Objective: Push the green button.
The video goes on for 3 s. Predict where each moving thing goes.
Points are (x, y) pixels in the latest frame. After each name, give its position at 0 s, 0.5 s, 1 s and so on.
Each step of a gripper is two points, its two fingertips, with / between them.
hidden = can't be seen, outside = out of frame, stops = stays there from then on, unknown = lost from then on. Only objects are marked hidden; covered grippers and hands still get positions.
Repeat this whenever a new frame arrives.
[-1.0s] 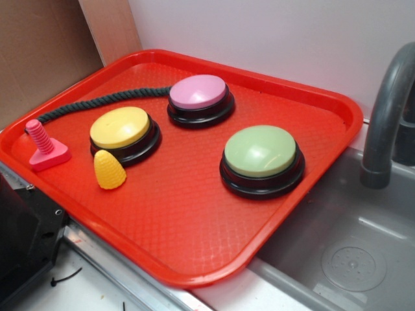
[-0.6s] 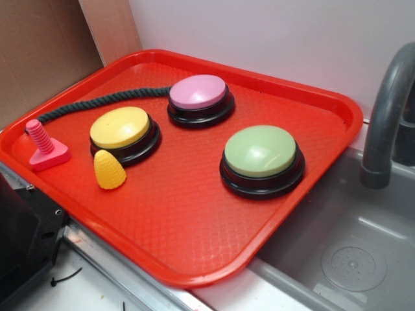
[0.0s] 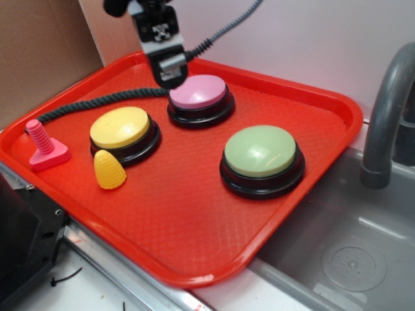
robot's right gripper: (164, 48)/(181, 78) (167, 47)/(183, 77) (253, 95)/(264, 133) (279, 127)/(287, 164) (274, 132)/(279, 166) (255, 117)/(258, 153) (248, 103)/(253, 139)

